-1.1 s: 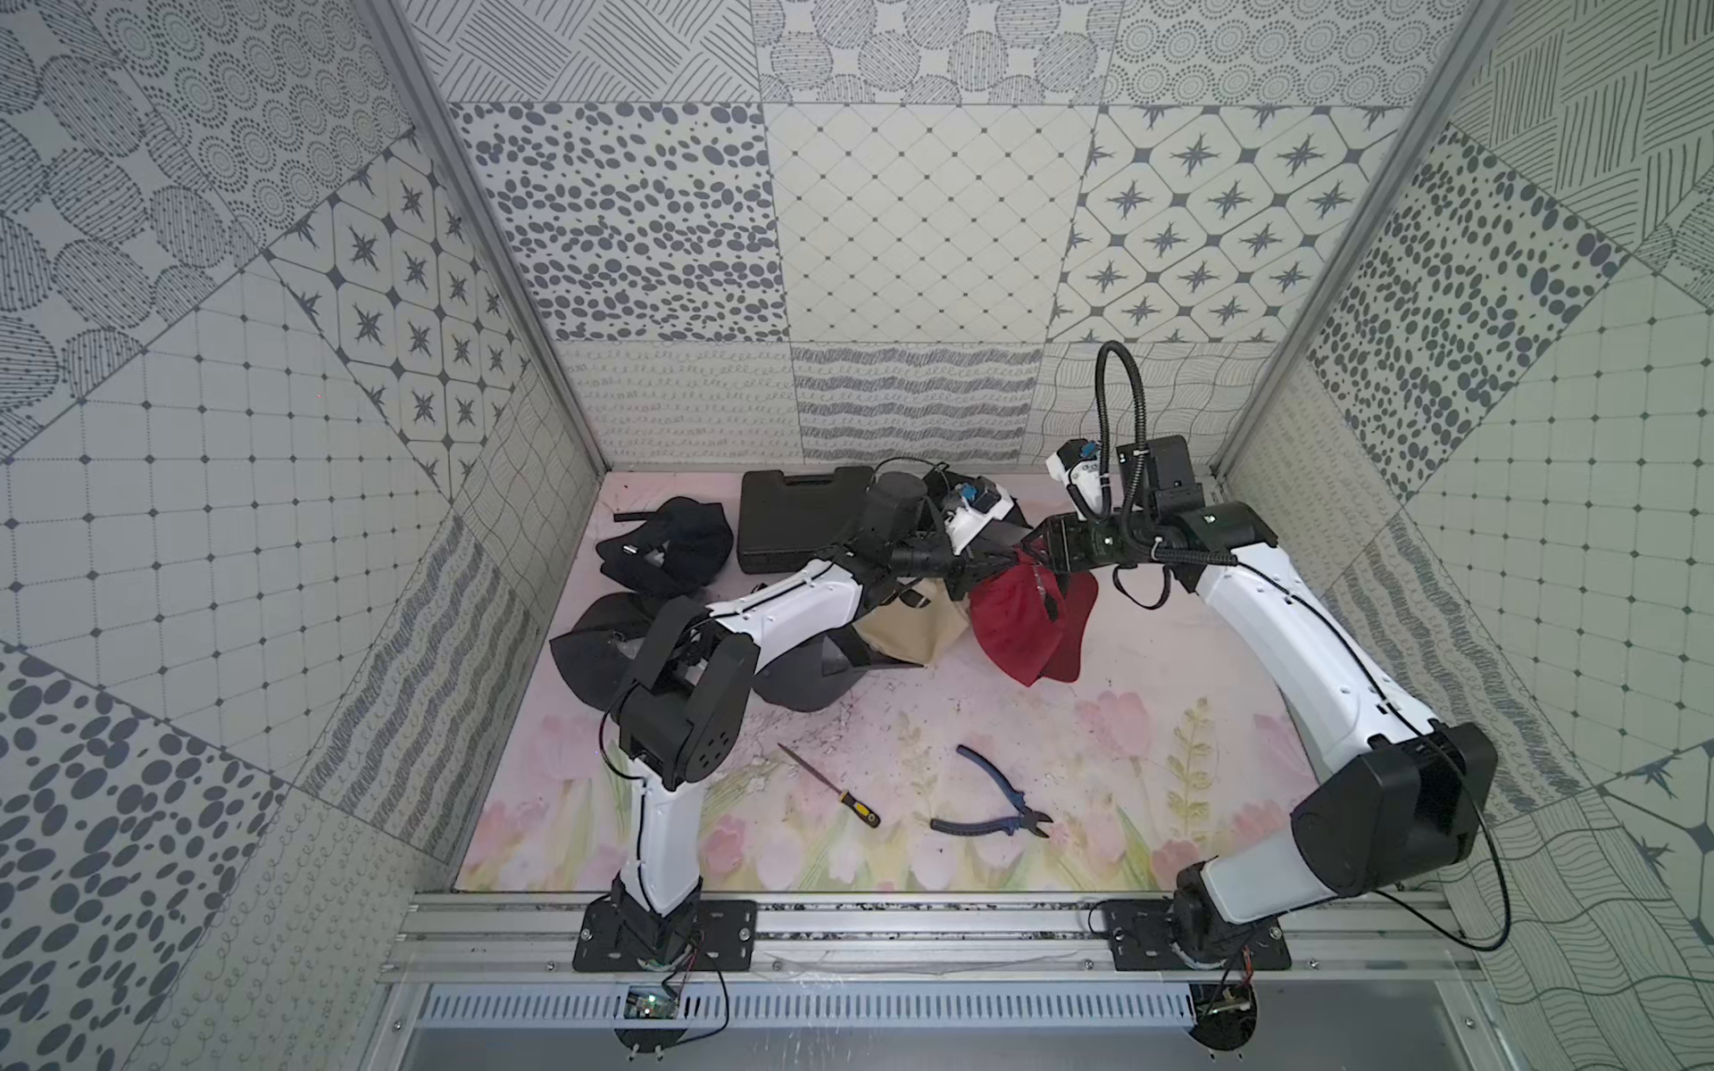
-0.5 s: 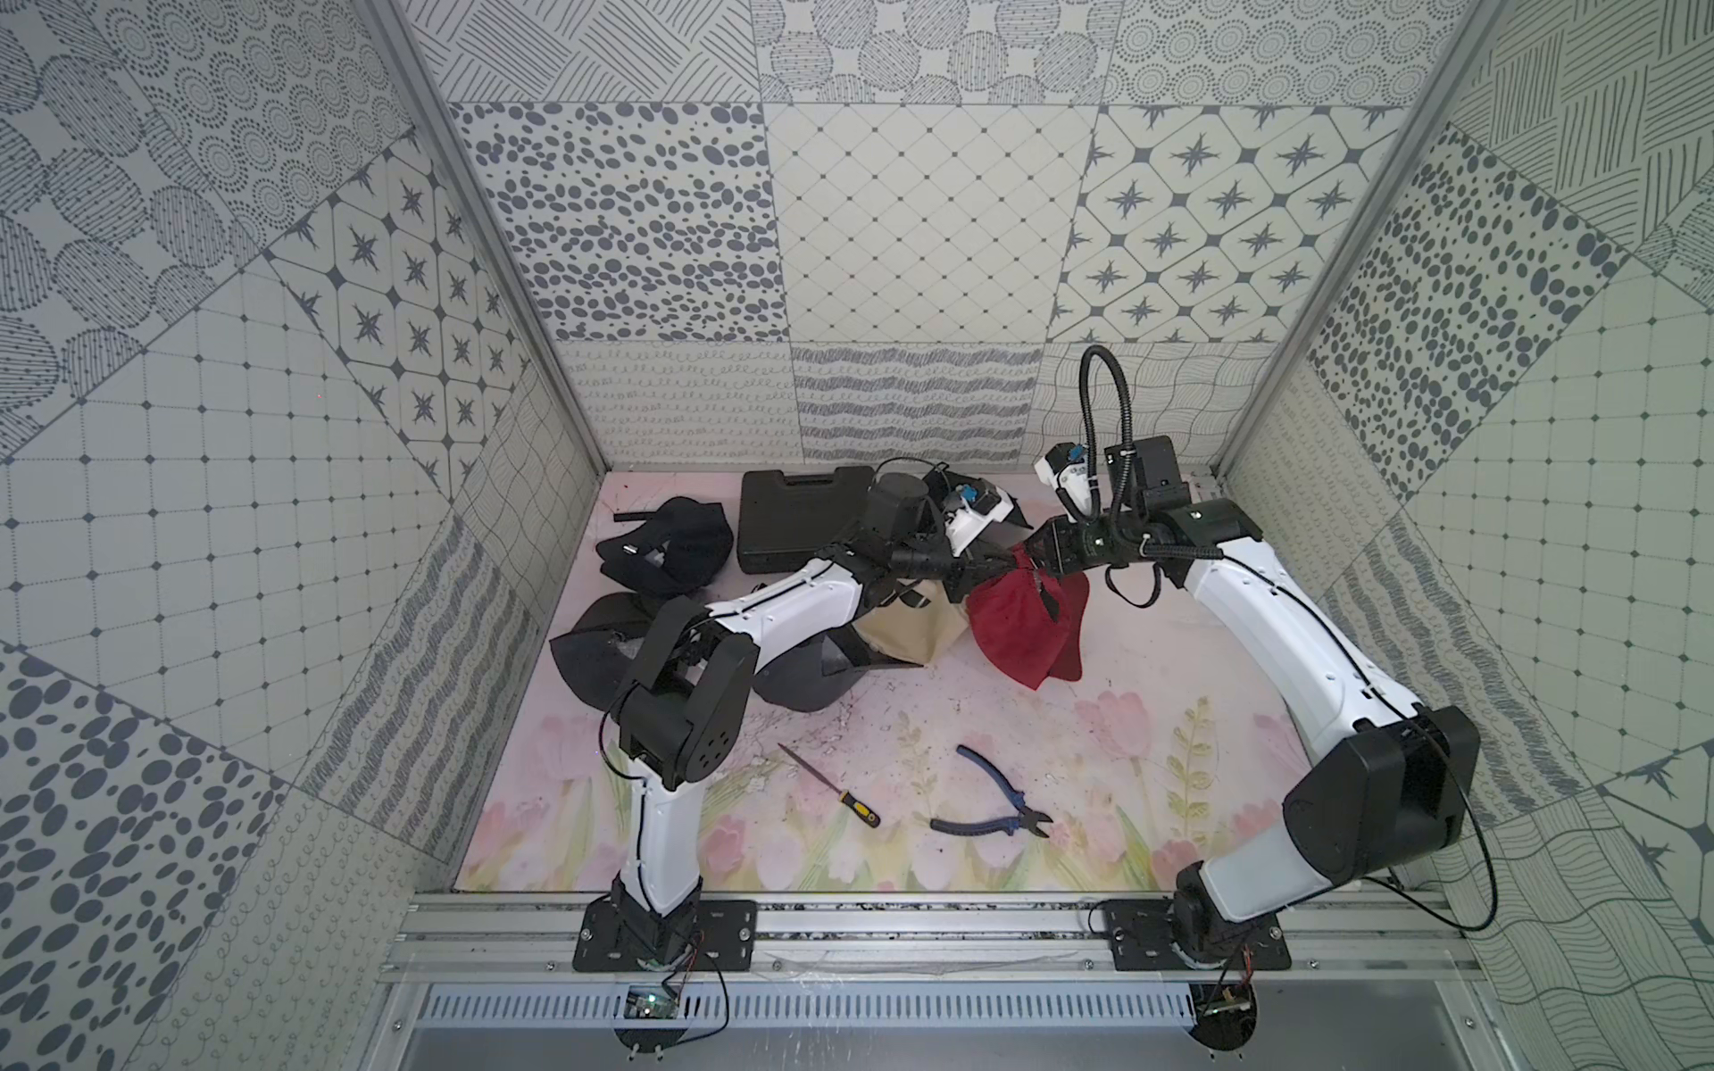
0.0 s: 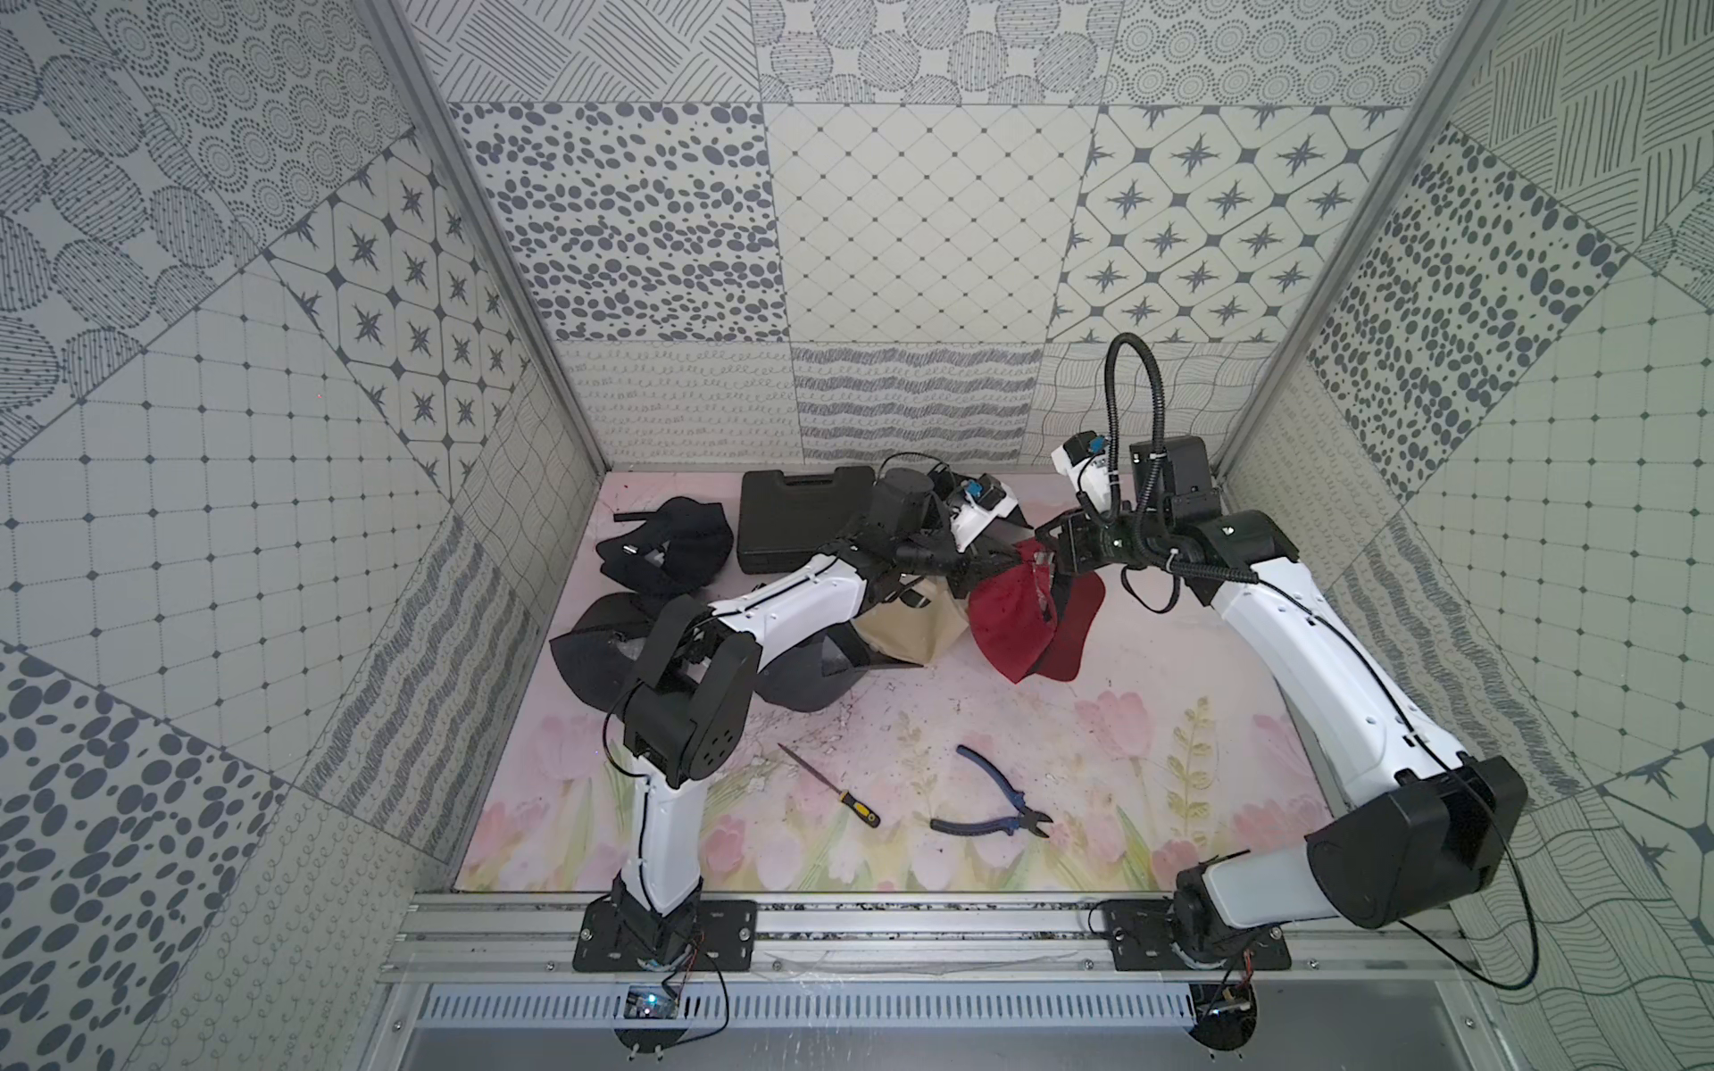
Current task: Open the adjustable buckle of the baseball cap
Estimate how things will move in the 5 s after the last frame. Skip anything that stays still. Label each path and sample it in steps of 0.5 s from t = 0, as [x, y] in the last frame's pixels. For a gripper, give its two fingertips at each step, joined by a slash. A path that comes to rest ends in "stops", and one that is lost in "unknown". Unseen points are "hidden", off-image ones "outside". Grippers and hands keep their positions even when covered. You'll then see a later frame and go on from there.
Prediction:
robot's left gripper: [1022, 558]/[1023, 559] [1024, 554]/[1024, 555] [1024, 553]/[1025, 554] [1034, 555]/[1034, 556] [1029, 549]/[1043, 572] [1031, 550]/[1043, 571] [1039, 545]/[1050, 568] [1049, 550]/[1049, 551] stops
robot's right gripper: [1036, 535]/[1038, 535] [1044, 560]/[1058, 555] [1051, 580]/[1079, 576] [1054, 570]/[1063, 569] [1055, 566]/[1057, 566] [1053, 567]/[1055, 567] [1049, 566]/[1051, 566] [1046, 563]/[1048, 563] [1037, 571]/[1039, 571] [1050, 569]/[1070, 569] [1066, 550]/[1075, 550]

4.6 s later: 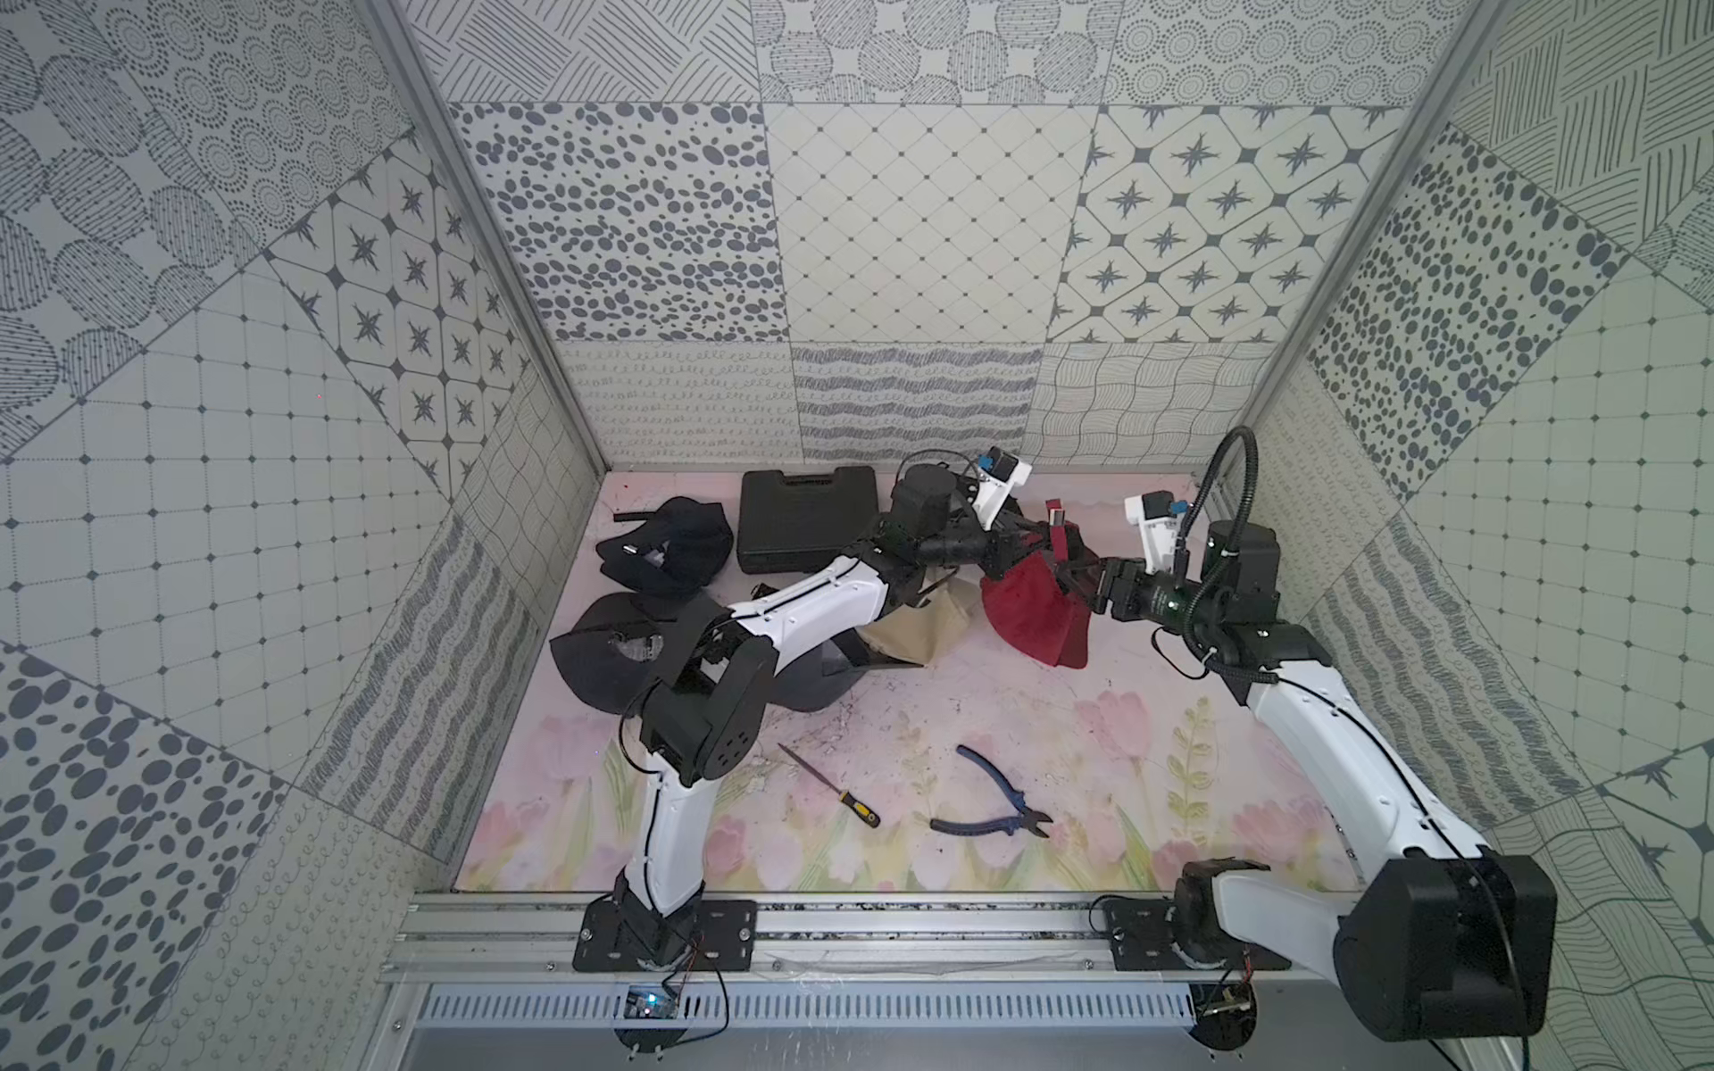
red baseball cap: [1036, 600] [1038, 602] [1044, 606] [1052, 600] [1049, 584] [1047, 568] [1081, 581] [1109, 597] stops
robot's left gripper: [1053, 534]/[1053, 535] [1053, 538]/[1054, 539] [1056, 538]/[1057, 539] [1060, 538]/[1061, 538] [1062, 526]/[1062, 527] [1071, 510]/[1071, 510] [1095, 517]/[1096, 517] [1102, 526]/[1119, 542] [1036, 512]/[1068, 539] [816, 525]/[861, 541] [700, 594]/[749, 595]
robot's right gripper: [1058, 568]/[1079, 569] [1063, 550]/[1071, 550] [1062, 546]/[1064, 546] [1060, 541]/[1061, 541] [1060, 550]/[1061, 550] [1072, 584]/[1098, 591] [1135, 569]/[1179, 595] [1141, 572]/[1186, 603] [1146, 582]/[1199, 609] [1164, 585]/[1228, 609] [1127, 596]/[1193, 608]

